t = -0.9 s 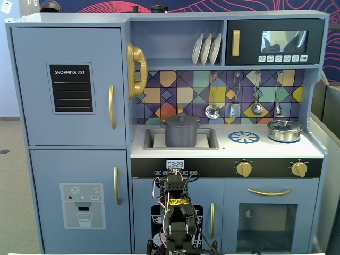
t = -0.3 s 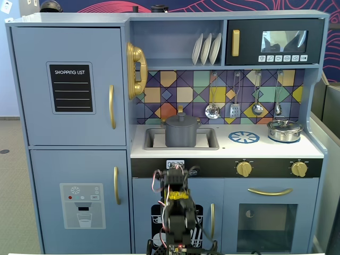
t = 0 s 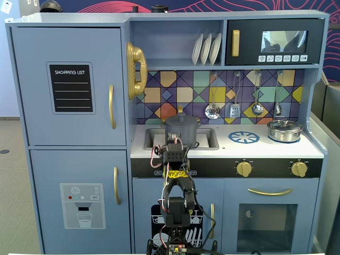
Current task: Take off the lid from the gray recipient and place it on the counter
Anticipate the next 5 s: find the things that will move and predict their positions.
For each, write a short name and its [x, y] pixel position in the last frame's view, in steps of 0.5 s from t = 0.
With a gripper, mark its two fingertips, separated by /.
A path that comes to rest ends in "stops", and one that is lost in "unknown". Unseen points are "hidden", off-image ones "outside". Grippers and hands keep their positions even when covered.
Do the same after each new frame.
gray round lid with knob: [181, 120] [181, 120] [181, 120] [181, 120] [181, 120] [182, 116] [207, 112] [233, 125] [238, 137] [240, 142] [239, 142]
black robot gripper: [172, 152]/[176, 152] [174, 130]/[181, 130] [175, 120]/[186, 119] [178, 117]/[189, 117] [178, 116]/[186, 116] [179, 112]/[185, 112] [204, 108]/[209, 109] [229, 120]/[235, 121] [235, 132]/[241, 134] [237, 137]/[243, 139] [233, 131]/[242, 133]

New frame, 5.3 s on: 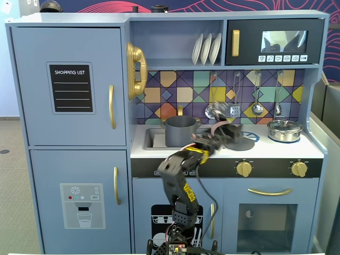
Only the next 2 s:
black robot gripper: [231, 128]/[242, 130] [177, 138]/[182, 138] [176, 154]/[181, 154] [175, 170]/[180, 170] [175, 182]/[178, 182]

